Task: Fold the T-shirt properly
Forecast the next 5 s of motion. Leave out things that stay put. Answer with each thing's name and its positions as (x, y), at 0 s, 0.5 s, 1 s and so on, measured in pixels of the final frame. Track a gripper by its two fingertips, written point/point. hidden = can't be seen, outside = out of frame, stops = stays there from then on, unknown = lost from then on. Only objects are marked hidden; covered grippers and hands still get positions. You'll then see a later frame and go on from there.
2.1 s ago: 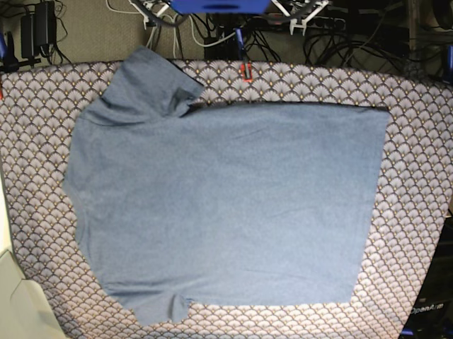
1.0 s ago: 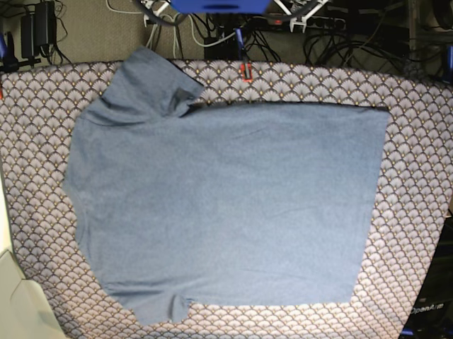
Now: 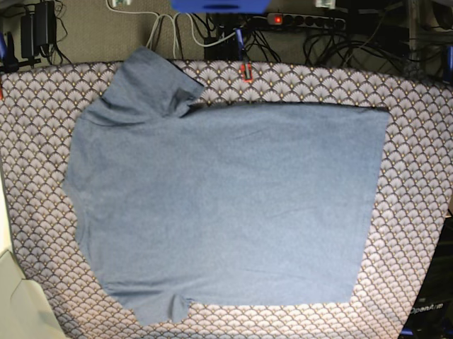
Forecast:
robot's left gripper: outside (333, 20)/(333, 20) (349, 45)/(326, 42) (351, 77)/(327, 74) (395, 89)/(373, 91) (391, 83)/(370, 85) (392, 89)/(371, 91) (391, 102)/(371, 105) (391, 111)/(368, 118) (390, 115)/(368, 122) (380, 118)/(374, 120)
robot's right gripper: outside (107, 13)/(105, 13) (102, 61)/(86, 63) (126, 78)/(106, 78) (130, 76)/(111, 74) (134, 75)/(116, 73) (146, 74)/(136, 74) (143, 73)/(142, 73) stops

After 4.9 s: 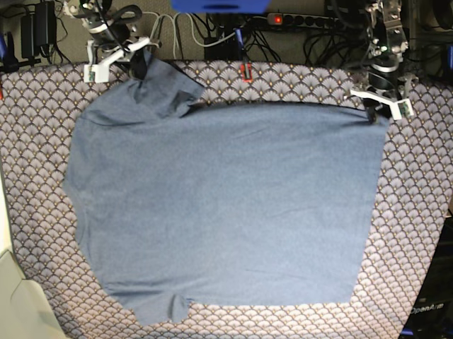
blue T-shirt: (217, 198) (217, 198) (216, 212) (216, 226) (215, 234) (215, 238) (215, 242) stops
robot's left gripper: (384, 117)/(371, 121) (378, 122)/(377, 122) (379, 136)/(378, 136) (376, 194)/(375, 194) (365, 229)/(364, 229) (361, 234)/(360, 234) (367, 240)/(365, 240) (366, 240)/(365, 240) (379, 236)/(356, 238) (389, 201)/(363, 206) (380, 190)/(356, 196)
robot's right gripper: (143, 74)/(142, 74) (140, 75)/(139, 75) (106, 116)/(105, 116) (99, 189)/(98, 189) (105, 214)/(104, 215) (116, 226)/(115, 227) (117, 240)/(116, 241) (119, 242)/(118, 242) (129, 233)/(111, 240) (107, 207)/(87, 213) (98, 179)/(78, 185)

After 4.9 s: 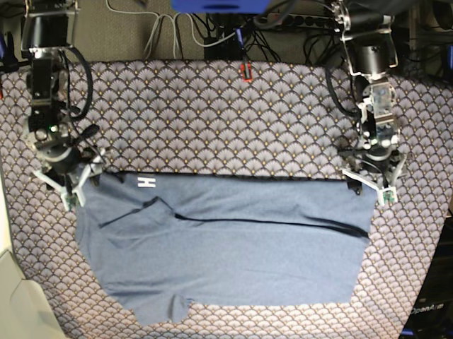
blue T-shirt: (215, 242) (215, 242) (215, 242) (216, 241) (217, 238) (218, 235) (221, 219) (225, 200) (226, 180) (226, 169) (226, 164)
robot's left gripper: (381, 187)/(357, 193) (376, 193)/(357, 198) (367, 196)/(365, 196) (367, 195)/(365, 196) (367, 193)/(365, 193) (370, 183)/(368, 183) (374, 162)/(372, 163) (383, 136)/(381, 136) (390, 128)/(388, 128) (394, 115)/(392, 115) (393, 107)/(390, 107)
robot's right gripper: (97, 184)/(77, 190) (83, 177)/(63, 182) (83, 176)/(64, 180) (85, 175)/(67, 179) (83, 172)/(83, 172) (80, 164)/(79, 164) (73, 146)/(72, 146) (85, 105)/(84, 105) (76, 93)/(75, 94) (74, 78)/(73, 78) (75, 75)/(74, 76)

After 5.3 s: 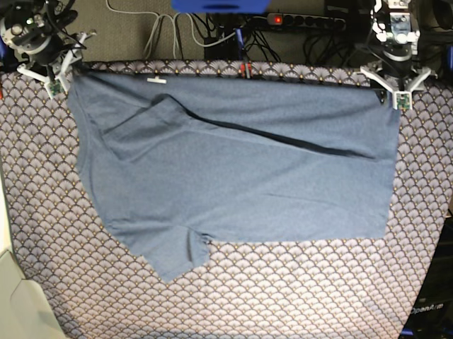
robot's left gripper: (400, 104)/(382, 104) (432, 123)/(414, 127) (411, 199)/(394, 205) (390, 231)/(374, 235) (384, 223)/(368, 227) (387, 224)/(371, 229) (392, 227)/(376, 232) (393, 222)/(378, 227) (388, 218)/(373, 223) (379, 215)/(377, 216) (382, 219)/(382, 219)
robot's right gripper: (81, 71)/(67, 78) (47, 109)/(30, 115) (91, 193)/(76, 201) (121, 219)/(104, 225) (117, 223)/(100, 228) (114, 219)/(101, 221) (110, 220)/(109, 220) stops

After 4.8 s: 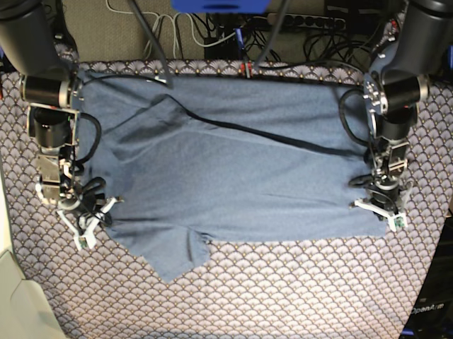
blue T-shirt: (226, 164) (227, 162) (229, 155) (231, 145) (229, 133) (228, 126) (228, 123) (227, 120) stops
robot's left gripper: (381, 215)/(381, 216) (386, 222)/(385, 222) (386, 206)/(385, 206) (399, 193)/(399, 193) (399, 172)/(398, 172) (408, 158)/(407, 158) (406, 148)/(405, 148) (405, 145)/(404, 146) (414, 129)/(397, 137) (414, 127)/(397, 134) (413, 124)/(397, 131)
robot's right gripper: (110, 220)/(109, 220) (105, 219)/(104, 220) (101, 207)/(99, 207) (96, 181)/(94, 181) (101, 155)/(100, 156) (92, 138)/(91, 139) (92, 121)/(91, 122) (93, 113)/(92, 114) (90, 111)/(89, 112) (97, 104)/(80, 114) (94, 144)/(75, 154)

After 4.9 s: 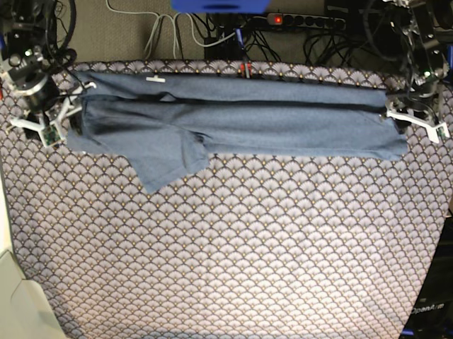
blue T-shirt: (227, 119) (227, 119) (227, 119) (227, 119) (227, 119) (231, 117) (231, 117) (231, 117) (231, 118) (222, 118) (199, 117)
robot's left gripper: (414, 125)/(397, 132) (405, 123)/(388, 130) (401, 123)/(384, 130) (401, 122)/(384, 129) (401, 123)/(384, 129) (402, 123)/(386, 129) (402, 125)/(385, 130) (402, 123)/(385, 129) (395, 130)/(384, 134) (373, 129)/(370, 130) (249, 152)/(246, 151)
robot's right gripper: (82, 134)/(62, 144) (131, 179)/(113, 192) (150, 179)/(133, 191) (154, 180)/(139, 189) (150, 185)/(149, 185) (125, 147)/(124, 147) (111, 120)/(110, 121) (113, 112)/(112, 112) stops

